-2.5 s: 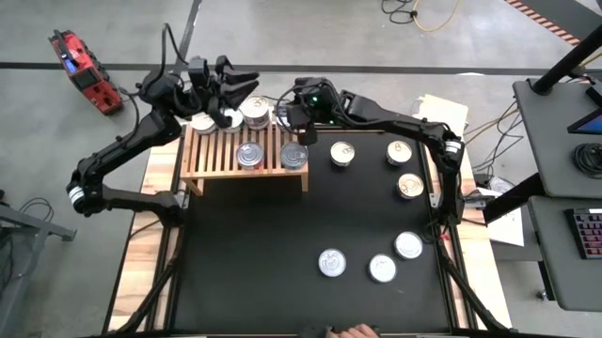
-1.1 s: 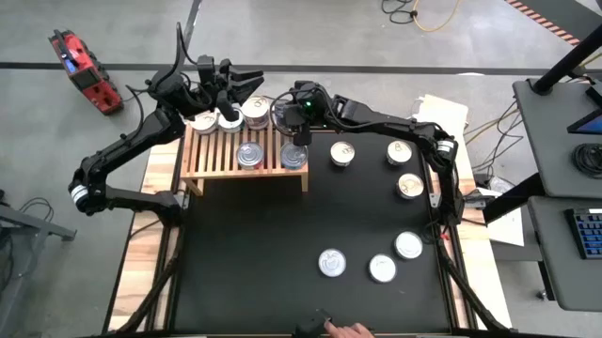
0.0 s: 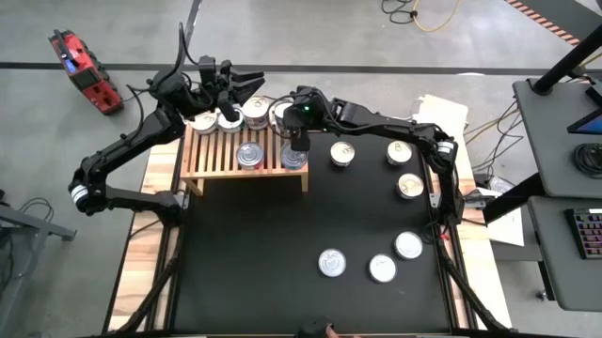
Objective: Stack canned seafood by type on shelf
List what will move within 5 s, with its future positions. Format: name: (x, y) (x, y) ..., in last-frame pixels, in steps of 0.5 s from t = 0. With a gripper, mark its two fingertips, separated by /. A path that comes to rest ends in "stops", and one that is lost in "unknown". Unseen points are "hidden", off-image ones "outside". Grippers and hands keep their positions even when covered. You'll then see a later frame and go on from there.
left gripper: (264, 72)/(265, 80) (265, 75)/(266, 83) (266, 78)/(267, 85) (267, 80)/(268, 87) (270, 87)/(271, 94) (282, 120)/(282, 126) (288, 163)/(286, 170) (272, 203)/(270, 210) (259, 230)/(255, 237) (272, 235)/(268, 241) (279, 235)/(276, 241)
right gripper: (289, 105)/(287, 130) (289, 105)/(287, 130) (292, 105)/(289, 129) (295, 106)/(290, 129) (304, 113)/(299, 134) (334, 142)/(331, 160) (351, 167)/(351, 183) (358, 187)/(356, 204) (352, 204)/(350, 226) (337, 226)/(341, 248) (326, 245)/(335, 271)

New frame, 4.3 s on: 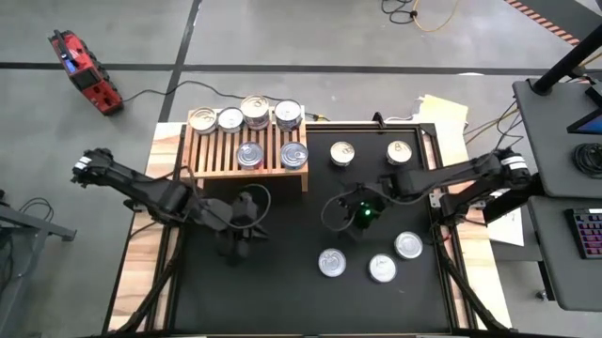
flat silver can: (332, 263) (332, 263) (328, 259) (320, 250) (316, 242) (314, 238) stops
left gripper: (269, 235)/(265, 241) (276, 235)/(273, 241) (282, 237)/(279, 244) (289, 240)/(285, 248) (298, 240)/(294, 249) stops
right gripper: (341, 218)/(343, 239) (330, 237)/(337, 262) (321, 245)/(331, 270) (315, 238)/(325, 262) (313, 230)/(323, 252) (312, 226)/(322, 248) stops

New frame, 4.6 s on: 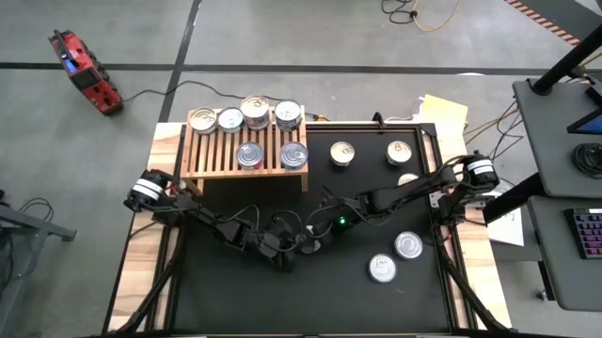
flat silver can: (309, 240) (312, 236) (316, 232) (317, 225) (312, 208) (307, 191) (306, 189) (306, 189) (307, 190) (274, 155) (234, 146)
left gripper: (303, 239)/(299, 250) (301, 239)/(297, 250) (299, 239)/(294, 251) (296, 234)/(292, 247) (292, 212)/(291, 224) (288, 189)/(289, 202) (297, 183)/(299, 197) (311, 182)/(311, 197) (312, 182)/(312, 197) (267, 150)/(277, 159) (222, 142)/(237, 145)
right gripper: (309, 228)/(318, 250) (310, 224)/(320, 246) (312, 221)/(322, 242) (313, 215)/(322, 235) (312, 198)/(316, 217) (311, 182)/(309, 199) (311, 179)/(308, 196) (311, 180)/(308, 197) (313, 178)/(309, 199) (315, 169)/(313, 189) (316, 170)/(315, 189)

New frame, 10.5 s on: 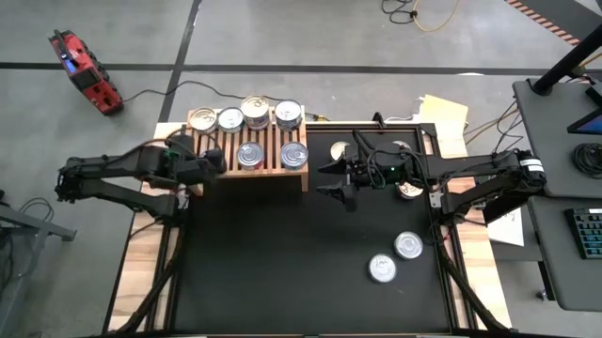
left gripper: (209, 150)/(224, 169) (208, 150)/(223, 170) (207, 149)/(222, 171) (204, 149)/(221, 171) (201, 148)/(217, 170) (201, 145)/(216, 168) (207, 137)/(217, 161) (243, 134)/(238, 157) (254, 137)/(251, 151) (263, 138)/(262, 145) (259, 131)/(260, 137)
right gripper: (318, 170)/(316, 190) (318, 170)/(316, 189) (318, 170)/(316, 189) (318, 170)/(316, 189) (317, 170)/(316, 189) (317, 170)/(316, 189) (318, 171)/(316, 188) (326, 172)/(322, 183) (336, 155)/(333, 170) (345, 140)/(344, 158) (341, 142)/(341, 163)

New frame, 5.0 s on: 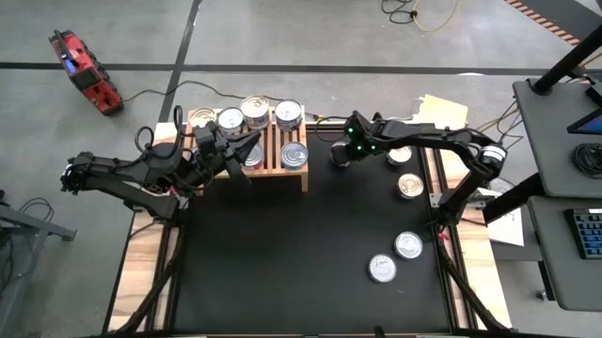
gold-lidded can: (341, 154) (342, 155) (343, 157) (343, 165) (342, 175) (338, 194) (338, 217) (339, 227) (339, 228) (340, 228) (324, 237)
left gripper: (259, 131)/(260, 137) (259, 131)/(260, 137) (259, 131)/(260, 137) (259, 131)/(260, 137) (259, 131)/(260, 137) (261, 134)/(262, 140) (277, 155)/(277, 160) (301, 199)/(300, 204) (304, 219)/(302, 225) (308, 239)/(304, 246) (310, 241)/(306, 249)
right gripper: (340, 142)/(340, 163) (341, 143)/(342, 165) (342, 146)/(343, 168) (341, 154)/(343, 176) (340, 164)/(342, 187) (335, 183)/(340, 205) (334, 205)/(342, 228) (334, 216)/(342, 238) (334, 217)/(343, 238) (335, 218)/(343, 238) (320, 227)/(329, 246)

